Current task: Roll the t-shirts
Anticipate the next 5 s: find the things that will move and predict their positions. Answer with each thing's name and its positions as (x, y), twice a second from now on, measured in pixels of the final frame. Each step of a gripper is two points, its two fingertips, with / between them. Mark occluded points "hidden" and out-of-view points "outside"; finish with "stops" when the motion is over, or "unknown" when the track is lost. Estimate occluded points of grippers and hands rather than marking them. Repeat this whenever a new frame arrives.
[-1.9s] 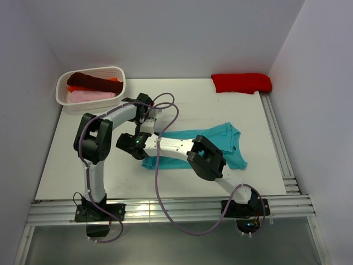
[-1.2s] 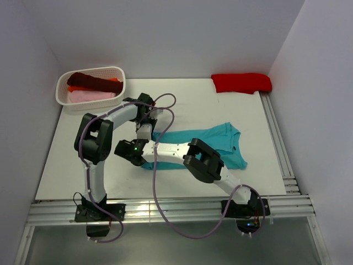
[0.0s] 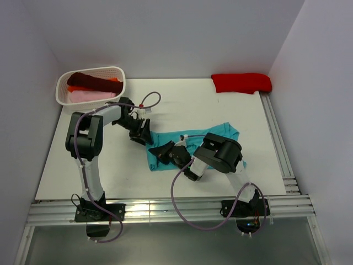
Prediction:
robot's left gripper: (147, 144)/(153, 144) (153, 142)/(153, 142) (151, 142)/(151, 142) (151, 141)/(151, 141) (152, 141)/(152, 141) (152, 141)/(152, 141) (151, 137)/(156, 138) (141, 125)/(149, 126) (147, 140)/(153, 140) (157, 142)/(157, 142) (156, 142)/(156, 142)
robot's right gripper: (150, 150)/(150, 151) (148, 149)/(151, 152) (149, 157)/(159, 160) (138, 148)/(147, 149) (148, 158)/(156, 157) (150, 162)/(156, 161) (155, 162)/(156, 162) (156, 161)/(156, 161) (152, 160)/(152, 160) (152, 159)/(153, 160) (146, 155)/(154, 159)

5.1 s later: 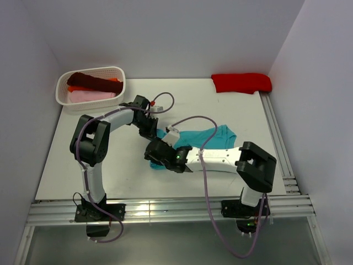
robot's left gripper: (156, 142)/(156, 142) (155, 141)/(155, 141) (155, 141)/(155, 141) (155, 141)/(155, 141) (151, 133)/(159, 134) (147, 141)/(153, 141) (153, 143)/(157, 142) stops
robot's right gripper: (146, 153)/(155, 156) (146, 148)/(155, 148) (149, 155)/(158, 155) (156, 161)/(158, 161) (159, 162)/(160, 162) (155, 160)/(156, 161) (152, 160)/(153, 161) (150, 159)/(154, 163) (150, 170)/(154, 173) (141, 157)/(149, 158) (148, 147)/(155, 147)

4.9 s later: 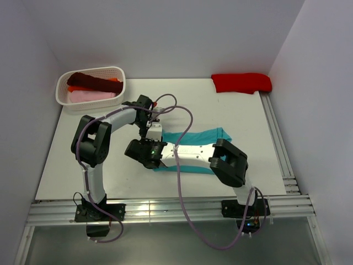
robot's left gripper: (155, 143)/(155, 143) (155, 143)/(155, 143) (155, 143)/(155, 143) (153, 142)/(157, 143) (150, 129)/(157, 131) (152, 144)/(158, 145) (157, 143)/(159, 143) stops
robot's right gripper: (148, 148)/(155, 148) (150, 151)/(157, 150) (153, 156)/(160, 156) (155, 158)/(158, 158) (159, 161)/(161, 162) (157, 159)/(158, 160) (156, 157)/(157, 160) (151, 156)/(158, 161) (152, 160)/(162, 164) (158, 165)/(160, 166) (156, 165)/(160, 168)

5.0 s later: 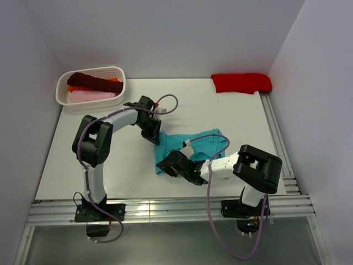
teal t-shirt: (191, 153) (191, 153) (191, 153) (191, 153) (191, 153) (193, 154) (194, 154) (187, 155) (184, 156) stops
robot's left gripper: (157, 144)/(158, 144) (157, 143)/(158, 143) (157, 143)/(158, 143) (158, 143)/(158, 143) (158, 143)/(158, 143) (155, 140)/(161, 142) (152, 129)/(159, 131) (150, 142)/(157, 143) (152, 143)/(155, 144) stops
robot's right gripper: (157, 165)/(160, 167) (153, 174)/(162, 177) (147, 145)/(155, 146) (149, 147)/(157, 146) (152, 150)/(159, 150) (155, 154)/(163, 154) (161, 156)/(164, 156) (155, 153)/(157, 155) (153, 153)/(156, 156) (150, 153)/(160, 155) (146, 151)/(155, 152)

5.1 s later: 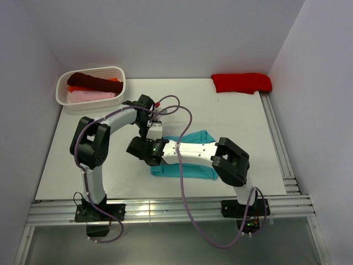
teal t-shirt: (184, 156) (184, 156) (186, 156) (186, 156) (181, 157) (176, 159) (172, 157) (172, 157) (172, 157) stops
robot's left gripper: (154, 143)/(156, 144) (154, 142)/(158, 144) (156, 135)/(164, 138) (153, 138)/(161, 141) (158, 144)/(164, 145) (154, 142)/(156, 143) (148, 140)/(151, 141) (149, 140)/(151, 141) (148, 139)/(153, 141) (151, 132)/(160, 135) (148, 138)/(156, 141)
robot's right gripper: (146, 153)/(155, 153) (150, 163)/(159, 163) (157, 165)/(163, 165) (159, 163)/(164, 164) (159, 162)/(161, 165) (149, 159)/(151, 161) (145, 155)/(154, 158) (141, 150)/(149, 151) (144, 156)/(153, 156) (149, 160)/(154, 160) (154, 161)/(158, 163)

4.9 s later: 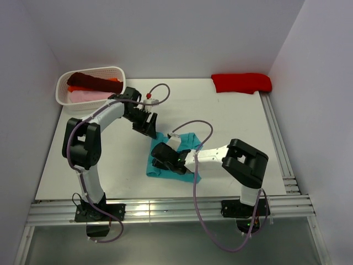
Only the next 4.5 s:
robot's left gripper: (149, 135)/(156, 138) (152, 145)/(159, 147) (154, 145)/(157, 146) (155, 145)/(157, 146) (155, 145)/(157, 146) (154, 145)/(157, 146) (151, 140)/(160, 143) (149, 135)/(156, 137) (154, 141)/(160, 142) (155, 141)/(159, 142)
robot's right gripper: (154, 161)/(158, 162) (155, 161)/(157, 163) (152, 160)/(157, 162) (151, 159)/(161, 161) (146, 153)/(156, 154) (149, 158)/(158, 158) (154, 160)/(158, 160) stops

